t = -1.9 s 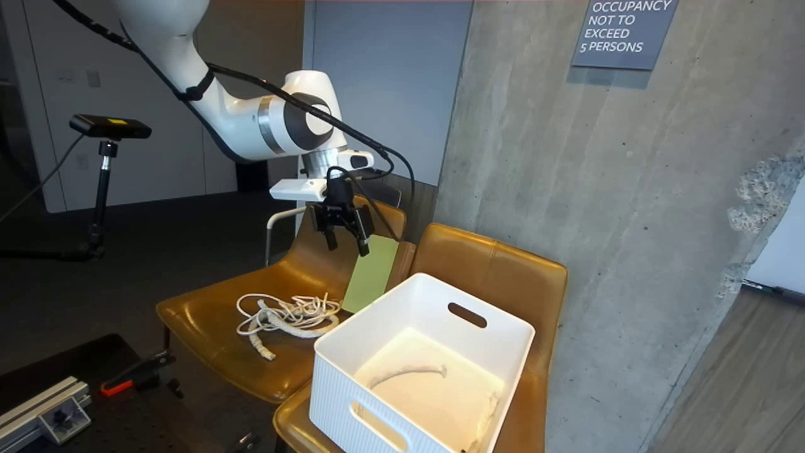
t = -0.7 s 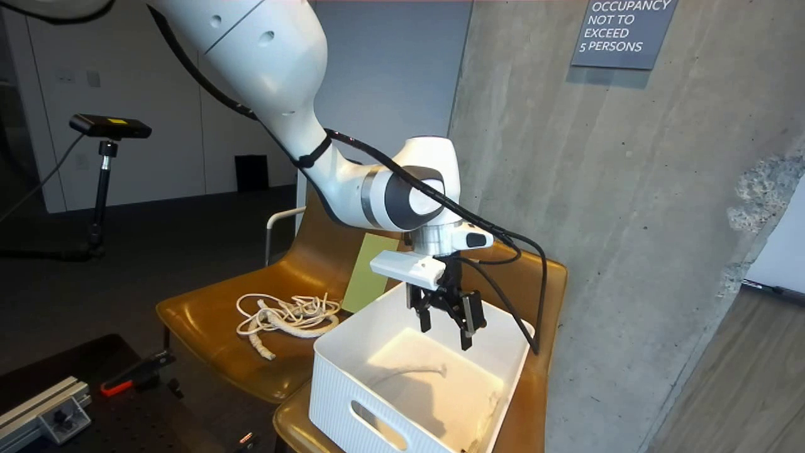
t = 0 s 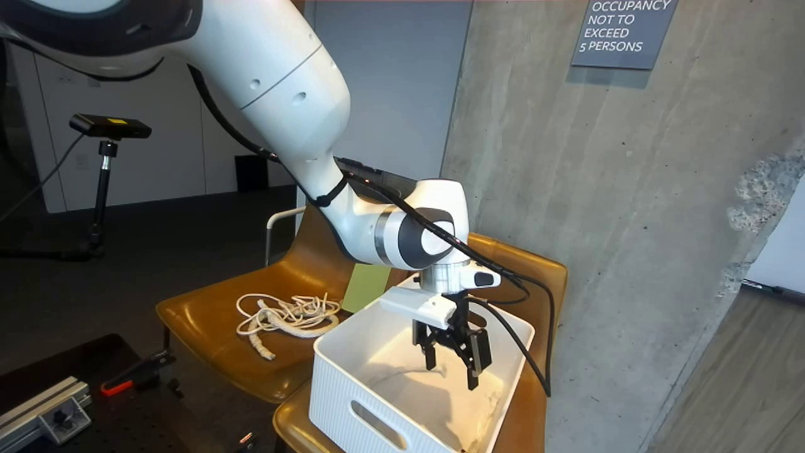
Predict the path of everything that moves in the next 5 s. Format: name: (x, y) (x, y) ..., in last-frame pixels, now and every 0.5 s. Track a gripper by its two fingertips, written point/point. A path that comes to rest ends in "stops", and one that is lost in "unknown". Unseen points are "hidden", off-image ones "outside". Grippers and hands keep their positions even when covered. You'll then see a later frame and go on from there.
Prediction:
thick white rope: (401, 403) (401, 403) (401, 403) (401, 403) (401, 403) (404, 409) (405, 411) (412, 402) (420, 375) (413, 312) (405, 249)
gripper: (472, 385)/(433, 368) (468, 383)/(431, 366) (448, 360)/(417, 341) (440, 360)/(412, 341) (438, 373)/(411, 353) (425, 383)/(413, 373) (426, 387)/(423, 384) (448, 359)/(445, 356) (479, 296)/(475, 294) (490, 233)/(486, 233) (428, 149)/(424, 150)

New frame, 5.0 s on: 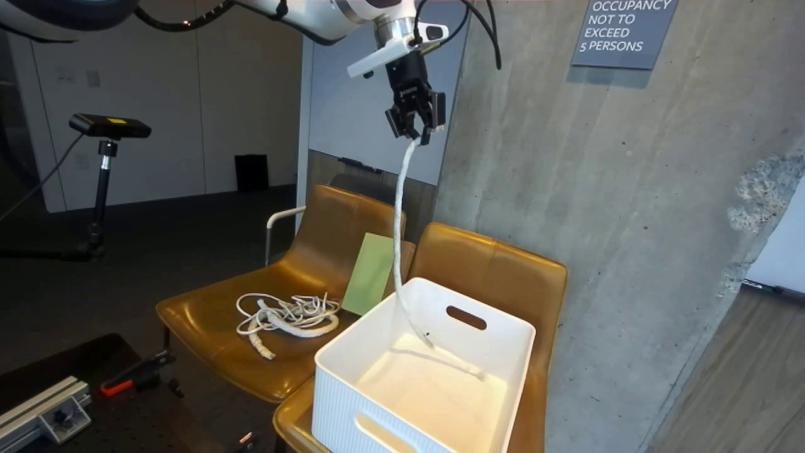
thick white rope: (405, 249) (364, 230) (313, 228) (262, 227) (250, 244) (250, 272) (246, 291) (245, 292) (247, 310) (249, 325) (249, 325)
gripper: (428, 149)/(424, 150) (342, 109)/(339, 110) (264, 102)/(261, 103) (293, 133)/(291, 134) (320, 176)/(317, 176) (314, 222)/(311, 223) (286, 240)/(284, 240) (277, 242)/(274, 241) (313, 258)/(310, 257) (311, 275)/(297, 273) (324, 253)/(298, 249)

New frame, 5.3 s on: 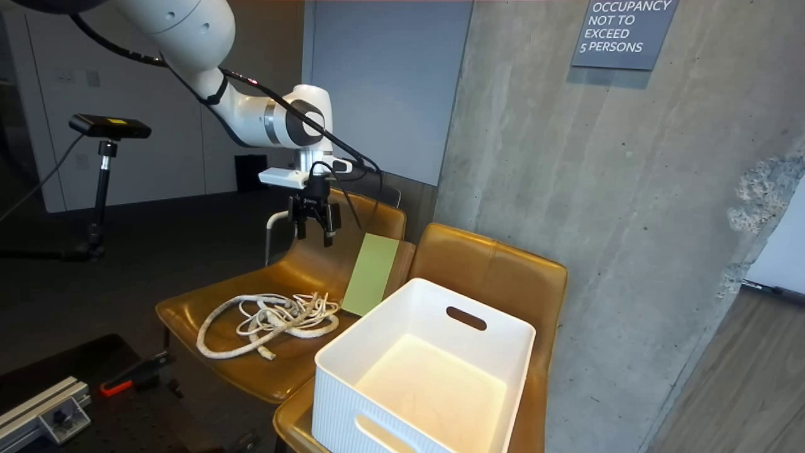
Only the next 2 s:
gripper: (328, 245)/(304, 239) (325, 230)/(302, 221) (317, 227)/(294, 217) stops

